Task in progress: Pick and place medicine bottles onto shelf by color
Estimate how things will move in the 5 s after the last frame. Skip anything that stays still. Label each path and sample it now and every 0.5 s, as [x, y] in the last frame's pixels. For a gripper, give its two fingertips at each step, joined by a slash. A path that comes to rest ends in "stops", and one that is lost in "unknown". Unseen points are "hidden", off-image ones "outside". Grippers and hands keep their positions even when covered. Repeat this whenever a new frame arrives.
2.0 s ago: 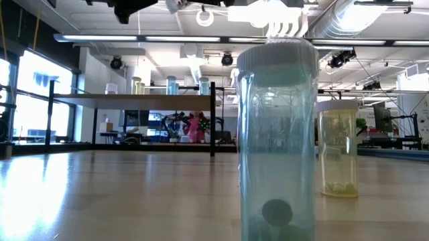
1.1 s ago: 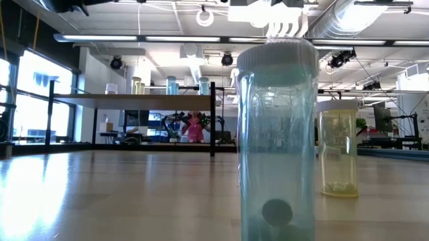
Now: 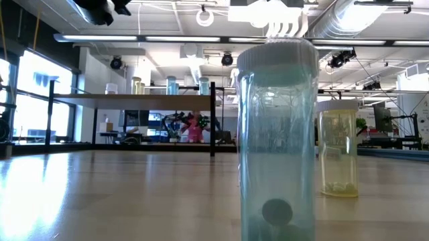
clear pill bottle with white cap: hidden hidden hidden hidden hidden hidden [162, 22] [118, 41] [101, 62] [97, 78] [97, 85]
robot's left gripper: outside outside outside outside outside outside [163, 15]/[169, 14] [114, 35]/[123, 36] [99, 55]/[109, 56] [93, 76]/[103, 78] [92, 82]/[102, 84]

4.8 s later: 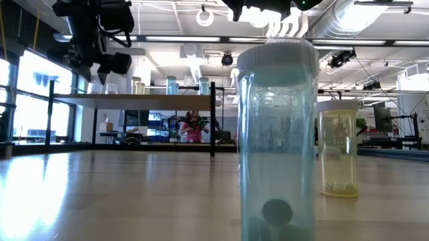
clear pill bottle with white cap: [95, 85] [99, 85] [102, 85] [103, 86] [103, 85] [105, 85] [102, 86] stops
robot's left gripper: [93, 81]/[102, 83] [100, 83]/[111, 84] [100, 83]/[111, 84] [97, 81]/[111, 83] [98, 80]/[109, 82] [101, 77]/[112, 79] [98, 81]/[109, 83] [96, 80]/[110, 82] [98, 76]/[113, 79] [110, 64]/[123, 66] [148, 56]/[154, 49]
robot's right gripper: outside outside outside outside outside outside outside outside outside outside outside/[234, 11]

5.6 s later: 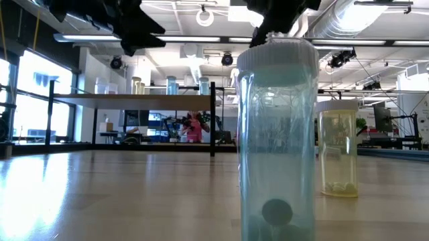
robot's left gripper: [165, 45]/[165, 34] [162, 41]/[155, 28] [160, 35]/[149, 20] [162, 31]/[150, 20] [161, 31]/[148, 22] [160, 34]/[147, 26] [159, 35]/[145, 28] [157, 40]/[144, 30] [127, 89]/[114, 74] [139, 80]/[128, 64] [138, 79]/[127, 64]
robot's right gripper: [259, 32]/[251, 48] [260, 46]/[252, 68] [263, 75]/[267, 86] [291, 95]/[304, 98] [304, 108]/[316, 104] [311, 134]/[323, 131] [312, 136]/[323, 133] [305, 140]/[316, 138] [303, 140]/[313, 138] [306, 141]/[317, 139] [311, 153]/[322, 149]

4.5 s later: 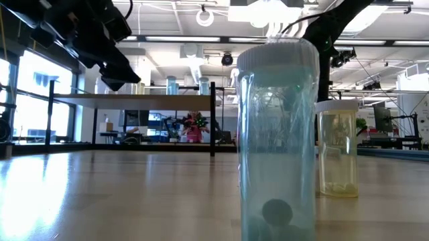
blue bottle with red pills: hidden hidden hidden hidden hidden hidden [224, 35] [194, 32] [169, 47] [156, 66] [162, 79]
robot's left gripper: [139, 80]/[128, 64] [138, 79]/[127, 64] [138, 79]/[127, 64] [138, 79]/[127, 64] [143, 73]/[132, 57] [151, 68]/[143, 55] [155, 60]/[152, 49] [149, 58]/[144, 47] [133, 62]/[122, 51] [132, 64]/[119, 53] [130, 64]/[117, 53]
robot's right gripper: [306, 141]/[317, 139] [311, 153]/[322, 149] [315, 157]/[323, 154] [315, 152]/[319, 151] [291, 114]/[295, 115] [246, 67]/[249, 71] [216, 27]/[218, 32] [188, 21]/[192, 26] [163, 38]/[168, 41] [149, 59]/[154, 60] [156, 72]/[162, 73]

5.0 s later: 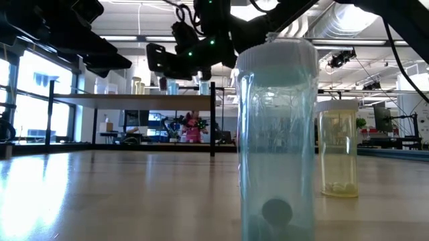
robot's right gripper: [156, 72]/[162, 73] [158, 77]/[163, 78] [159, 78]/[167, 80] [159, 78]/[167, 80] [161, 79]/[170, 81] [159, 79]/[170, 81] [158, 78]/[172, 80] [160, 78]/[174, 79] [162, 77]/[177, 77] [166, 65]/[182, 64] [195, 44]/[210, 39]

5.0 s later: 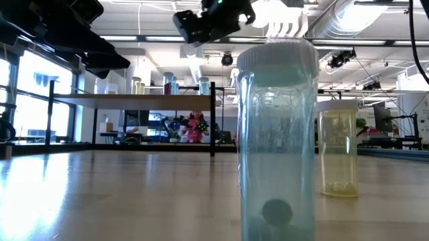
robot's left gripper: [129, 64]/[114, 51] [129, 63]/[115, 50] [132, 57]/[119, 43] [133, 55]/[119, 40] [133, 54]/[120, 40] [133, 54]/[119, 41] [134, 51]/[120, 38] [136, 45]/[121, 31] [135, 42]/[121, 22] [129, 33]/[112, 10] [127, 26]/[107, 2]
robot's right gripper: [195, 44]/[210, 39] [237, 21]/[249, 16] [286, 16]/[297, 15] [301, 14]/[312, 14] [299, 24]/[311, 23] [297, 30]/[307, 27] [319, 58]/[329, 52] [326, 81]/[337, 80] [313, 85]/[324, 86] [296, 77]/[304, 83] [277, 32]/[278, 49]

